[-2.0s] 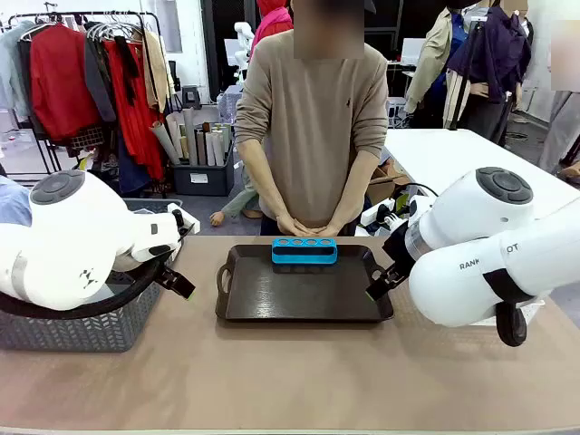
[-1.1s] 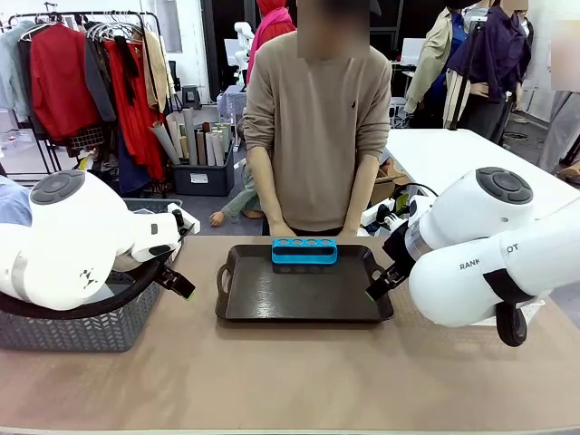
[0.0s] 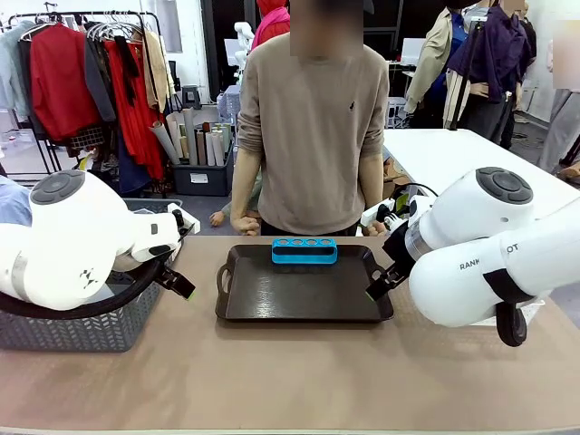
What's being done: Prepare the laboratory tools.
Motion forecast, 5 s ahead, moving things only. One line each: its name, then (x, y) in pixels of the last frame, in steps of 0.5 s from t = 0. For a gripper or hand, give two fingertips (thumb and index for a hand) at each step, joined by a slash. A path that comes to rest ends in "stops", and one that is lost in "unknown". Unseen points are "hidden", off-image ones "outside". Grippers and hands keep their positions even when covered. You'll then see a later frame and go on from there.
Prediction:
left gripper: (192, 298)/(188, 294) (197, 296)/(193, 291) (203, 278)/(199, 273) (200, 258)/(196, 253) (200, 260)/(197, 255) (201, 262)/(198, 257) (202, 275)/(198, 270) (189, 248)/(186, 244) (184, 186)/(180, 182) (172, 170)/(169, 166) (169, 166)/(165, 162)
right gripper: (370, 298)/(368, 293) (359, 300)/(358, 295) (350, 285)/(348, 279) (362, 261)/(361, 256) (362, 262)/(360, 257) (362, 264)/(360, 258) (360, 264)/(358, 258) (351, 230)/(349, 225) (387, 167)/(385, 162) (408, 138)/(406, 133) (416, 128)/(414, 123)
hand on the left: (257, 225)/(255, 232) (247, 241)/(239, 252) (243, 240)/(236, 252) (240, 239)/(233, 252) (247, 239)/(240, 252) (253, 239)/(246, 252) (248, 239)/(242, 252) stops
hand on the right: (365, 227)/(369, 234) (361, 239)/(367, 249) (348, 239)/(353, 251) (348, 238)/(353, 250) (352, 238)/(357, 251) (355, 238)/(361, 251) (352, 238)/(357, 251) (345, 239)/(351, 252) (341, 240)/(346, 253) (343, 240)/(348, 253) (348, 239)/(353, 252)

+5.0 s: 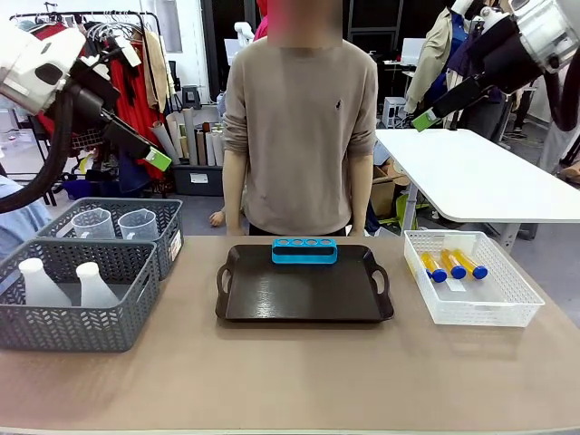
yellow test tube with blue cap: (470, 265) (470, 265) (470, 265) (470, 265) (470, 265) (470, 265) (472, 265) (456, 227) (413, 162) (364, 94) (315, 25)
left gripper: (169, 166)/(165, 162) (160, 137)/(157, 133) (150, 106)/(147, 103) (158, 99)/(154, 95) (160, 102)/(157, 99) (163, 106)/(159, 103) (153, 116)/(149, 113) (116, 134)/(95, 135) (102, 152)/(73, 154) (97, 171)/(62, 172) (91, 189)/(50, 190)
right gripper: (416, 128)/(414, 123) (417, 119)/(415, 114) (421, 85)/(420, 81) (428, 86)/(426, 82) stops
hand on the right: (348, 239)/(353, 252) (355, 239)/(361, 252) (356, 239)/(362, 252) (357, 239)/(362, 252) (401, 237)/(412, 244) (445, 235)/(461, 235) (464, 259)/(486, 265) (452, 224)/(472, 223) (414, 157)/(425, 155) (370, 86)/(371, 84) (326, 14)/(318, 14)

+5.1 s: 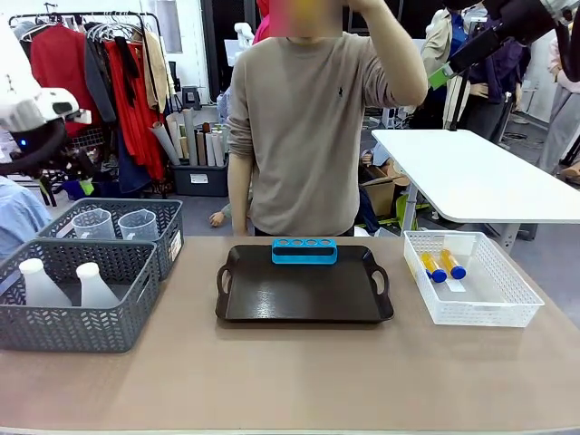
clear plastic measuring cup: (93, 230) (93, 230) (93, 230) (94, 230) (94, 230) (94, 230) (91, 215) (87, 169) (92, 115) (102, 64) (105, 65)
yellow test tube with blue cap: (305, 11) hidden (307, 11) (312, 72) (319, 149) (325, 226) (327, 241) stops
left gripper: (90, 193)/(48, 194) (93, 222)/(52, 223) (98, 236)/(58, 236) (96, 238)/(64, 238) (93, 238)/(71, 238) (89, 238)/(78, 238) (82, 220)/(74, 220) (73, 170)/(64, 170) (69, 112)/(60, 111) (69, 56)/(60, 55) (71, 57)/(62, 56)
hand on the right: (317, 0)/(307, 0) outside (319, 0)/(308, 0) (321, 60)/(313, 65) (324, 135)/(320, 145) (327, 211)/(326, 226) (343, 218)/(349, 229) (352, 225)/(360, 229) (354, 232)/(360, 236) (360, 231)/(366, 237) (405, 230)/(419, 235)

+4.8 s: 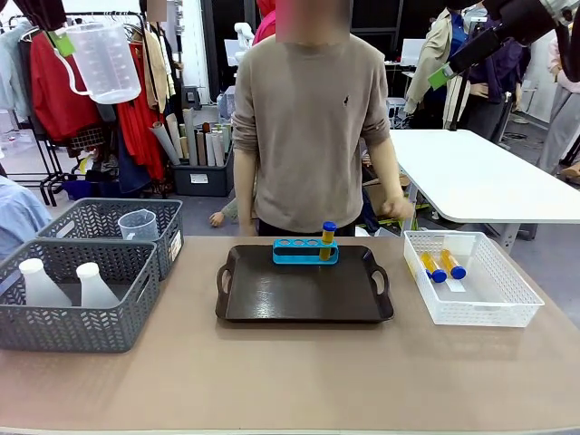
clear plastic measuring cup: (103, 63) (107, 68) (203, 91) (270, 143) (312, 189) (321, 209) (329, 227) (336, 244) (340, 262) (338, 271) (337, 272)
yellow test tube with blue cap: (433, 267) (433, 267) (434, 266) (439, 248) (423, 202) (362, 123) hidden hidden hidden hidden hidden
left gripper: (70, 54)/(61, 53) (73, 61)/(64, 59) (170, 85)/(164, 82) (239, 138)/(235, 133) (282, 184)/(281, 177) (293, 205)/(293, 198) (302, 222)/(302, 216) (312, 240)/(311, 234) (316, 257)/(315, 251) (314, 265)/(314, 259) (314, 268)/(312, 254)
hand on the right: (383, 212)/(397, 217) (437, 256)/(453, 260) (430, 266)/(447, 275) (436, 243)/(455, 248) (423, 188)/(434, 192) (370, 109)/(367, 99) outside outside outside outside outside

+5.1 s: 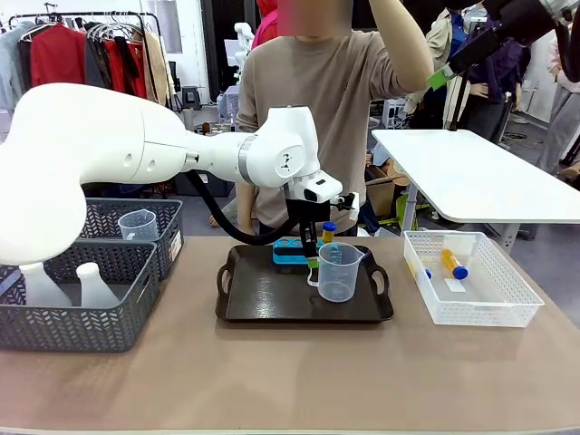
yellow test tube with blue cap: hidden (310, 67) (313, 151) (314, 210) (314, 228) (314, 234) (314, 240) stops
yellow test tube with blue cap: (420, 268) (420, 268) (420, 268) (420, 268) (420, 268) (420, 268) (420, 268) (421, 268) (424, 266) (427, 212) (373, 128)
left gripper: (314, 269)/(312, 253) (315, 259)/(313, 243) (314, 257)/(312, 241) (312, 250)/(309, 234) (294, 219)/(283, 207) (266, 181)/(245, 174) (239, 144)/(208, 140) (233, 137)/(199, 132) (191, 107)/(148, 96) (119, 115)/(64, 105) (73, 151)/(13, 145)
hand on the left: (256, 239)/(250, 252) (258, 239)/(252, 252) (260, 239)/(253, 251) (261, 238)/(254, 251) (255, 239)/(249, 252) (248, 241)/(241, 253) (240, 242)/(234, 255) (243, 241)/(237, 253) (251, 240)/(244, 252) (255, 239)/(249, 252) (258, 238)/(251, 251)
hand on the right: outside (317, 52)/(305, 48) (319, 136)/(309, 134) (320, 194)/(309, 195) (327, 209)/(322, 214) (339, 211)/(343, 220) (352, 214)/(364, 225) (417, 233)/(430, 239) (422, 258)/(440, 267) (428, 206)/(443, 210) (377, 126)/(382, 115)

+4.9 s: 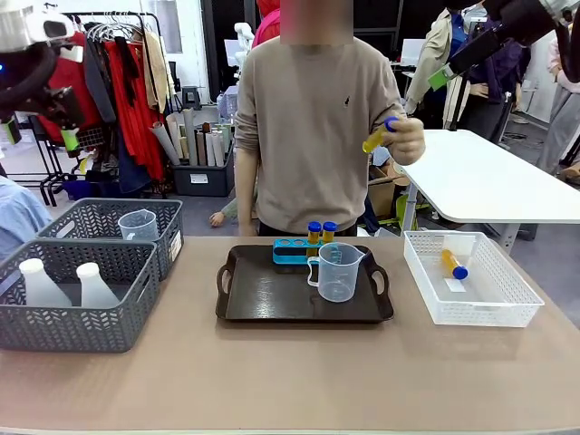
yellow test tube with blue cap: (380, 134) (345, 105) hidden hidden hidden (295, 33) (296, 132) (297, 218) (299, 238) stops
left gripper: (73, 150)/(13, 143) (71, 158)/(12, 152) (62, 169)/(6, 167) (53, 180)/(0, 182) (54, 223)/(2, 229) (59, 243)/(6, 250) (61, 253)/(8, 261) (61, 262)/(7, 271) (57, 268)/(5, 277) (49, 272)/(7, 279) (43, 276)/(14, 281)
hand on the left: (257, 238)/(251, 251) (259, 238)/(253, 251) (257, 239)/(251, 252) (256, 240)/(249, 253) (253, 242)/(246, 254) (249, 243)/(243, 255) (246, 242)/(239, 254) stops
hand on the right: (384, 134)/(391, 124) (346, 94)/(345, 81) outside outside outside (305, 12)/(292, 5) (304, 113)/(292, 112) (304, 201)/(294, 205) (311, 211)/(301, 213) (342, 193)/(351, 198) (421, 242)/(440, 247)

